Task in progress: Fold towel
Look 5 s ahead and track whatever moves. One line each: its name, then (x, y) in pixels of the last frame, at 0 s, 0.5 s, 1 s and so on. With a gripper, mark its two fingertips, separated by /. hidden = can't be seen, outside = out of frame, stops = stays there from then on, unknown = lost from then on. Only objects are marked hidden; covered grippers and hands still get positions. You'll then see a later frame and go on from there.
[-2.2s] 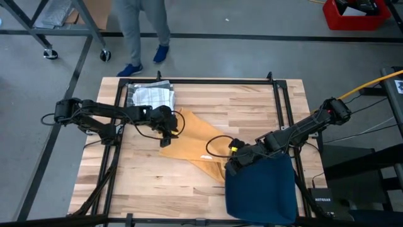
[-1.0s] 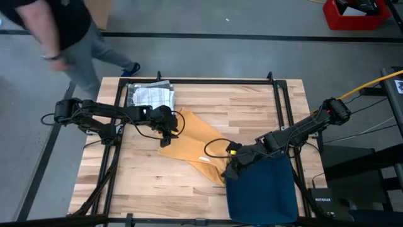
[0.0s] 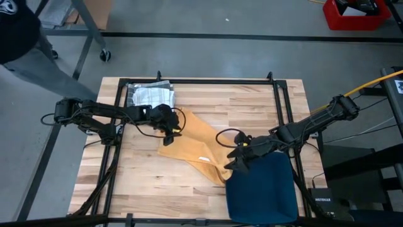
orange towel: (196, 146) (193, 148) (187, 158) (187, 170) (192, 173) (187, 174) (184, 174) (185, 174) stops
white checked towel: (153, 104) (153, 104) (151, 107) (151, 112) (153, 112) (151, 114) stops
gray checked towel: (149, 98) (149, 99) (151, 102) (155, 106) stops
robot's left gripper: (181, 130)/(181, 135) (175, 134)/(175, 139) (149, 152)/(150, 157) (164, 159)/(164, 163) (165, 157)/(165, 162) (147, 152)/(148, 158) (142, 170)/(143, 175) (149, 171)/(150, 176) (159, 167)/(159, 172) (152, 160)/(151, 165) (154, 156)/(154, 162)
robot's right gripper: (224, 169)/(227, 158) (223, 166)/(226, 156) (222, 166)/(226, 156) (222, 165)/(226, 155) (222, 165)/(226, 155) (222, 165)/(226, 155) (222, 165)/(226, 155) (216, 166)/(221, 156) (201, 174)/(204, 164) (203, 183)/(201, 172) (230, 188)/(233, 172)

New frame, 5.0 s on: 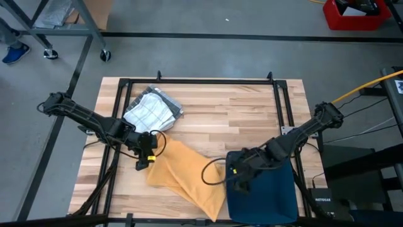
blue fabric bin: (261, 187) (260, 175) (258, 164) (256, 145) (253, 124) (251, 112) stops
robot's left gripper: (154, 156)/(154, 162) (155, 154)/(155, 160) (155, 153)/(155, 159) (157, 153)/(157, 159) (157, 153)/(157, 159) (157, 153)/(157, 159) (156, 152)/(156, 159) (147, 156)/(147, 162) (146, 170)/(148, 174) (147, 168)/(150, 172) (151, 169)/(152, 173)
robot's right gripper: (230, 188)/(233, 172) (243, 178)/(249, 163) (249, 159)/(257, 147) (245, 126)/(252, 114) (238, 100)/(247, 90) (212, 92)/(221, 86) (201, 135)/(208, 126) (185, 175)/(189, 162) (191, 177)/(197, 164) (199, 172)/(204, 159) (205, 174)/(210, 161)

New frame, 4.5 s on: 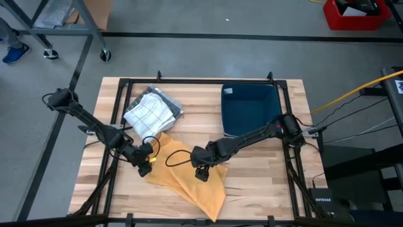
robot's left gripper: (147, 168)/(150, 172) (151, 169)/(152, 173) (149, 173)/(149, 174) (149, 171)/(150, 174) (151, 170)/(152, 173) (150, 170)/(150, 171) (148, 161)/(148, 161) (147, 153)/(147, 153) (146, 152)/(148, 154) (145, 154)/(147, 156) (149, 155)/(150, 157)
robot's right gripper: (199, 172)/(204, 159) (205, 174)/(210, 161) (207, 174)/(212, 161) (210, 175)/(215, 161) (210, 174)/(215, 161) (211, 176)/(215, 163) (211, 178)/(216, 164) (211, 178)/(215, 164) (213, 181)/(217, 167) (210, 182)/(213, 167) (205, 195)/(209, 179)

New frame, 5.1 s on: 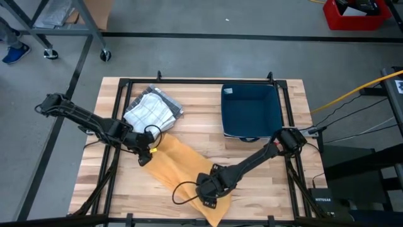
orange towel: (189, 175) (190, 175) (189, 175) (189, 176) (189, 176) (193, 175) (196, 175) (197, 175) (197, 175) (196, 171) (196, 171)
robot's left gripper: (151, 155)/(152, 158) (155, 152)/(156, 154) (154, 155)/(155, 157) (154, 155)/(154, 157) (155, 153)/(156, 155) (147, 157)/(148, 159) (161, 145)/(163, 149) (166, 147)/(168, 150) (170, 145)/(170, 146) (170, 131)/(170, 131) (170, 134)/(171, 136)
robot's right gripper: (206, 196)/(211, 181) (211, 196)/(217, 182) (209, 197)/(214, 182) (209, 199)/(212, 191) (208, 205)/(209, 202) (221, 197)/(221, 197) (228, 197)/(228, 196) stops

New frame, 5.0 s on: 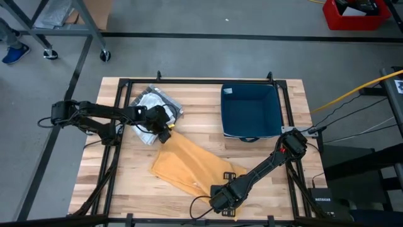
robot's left gripper: (170, 134)/(171, 136) (160, 145)/(163, 147) (152, 152)/(153, 154) (151, 153)/(153, 156) (156, 157)/(156, 160) (168, 157)/(167, 160) (169, 155)/(170, 158) (171, 150)/(172, 153) (179, 154)/(179, 157) (184, 170)/(184, 172) (171, 177)/(172, 180)
robot's right gripper: (228, 197)/(228, 196) (228, 197)/(228, 196) (230, 186)/(230, 185) (230, 181)/(230, 180) (231, 174)/(231, 173) (243, 152)/(244, 151) (262, 120)/(263, 119) (250, 138)/(251, 138) (249, 144)/(249, 144) (251, 163)/(252, 162) (250, 171)/(252, 171)

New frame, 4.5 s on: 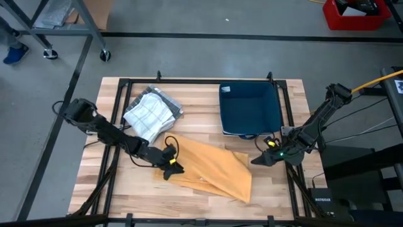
robot's left gripper: (184, 170)/(184, 172) (171, 177)/(172, 180) (172, 180)/(173, 183) (170, 178)/(171, 182) (170, 178)/(171, 182) (170, 178)/(171, 182) (169, 180)/(170, 183) (161, 186)/(161, 186) (161, 187)/(162, 189) (174, 191)/(174, 192) (185, 182)/(185, 182)
robot's right gripper: (251, 163)/(252, 162) (250, 171)/(252, 171) (248, 173)/(251, 171) (248, 176)/(251, 175) (248, 179)/(252, 179) (243, 172)/(247, 172) (243, 171)/(244, 171) (243, 165)/(243, 165) (242, 174)/(245, 174) (244, 180)/(246, 178) (245, 182)/(247, 179)

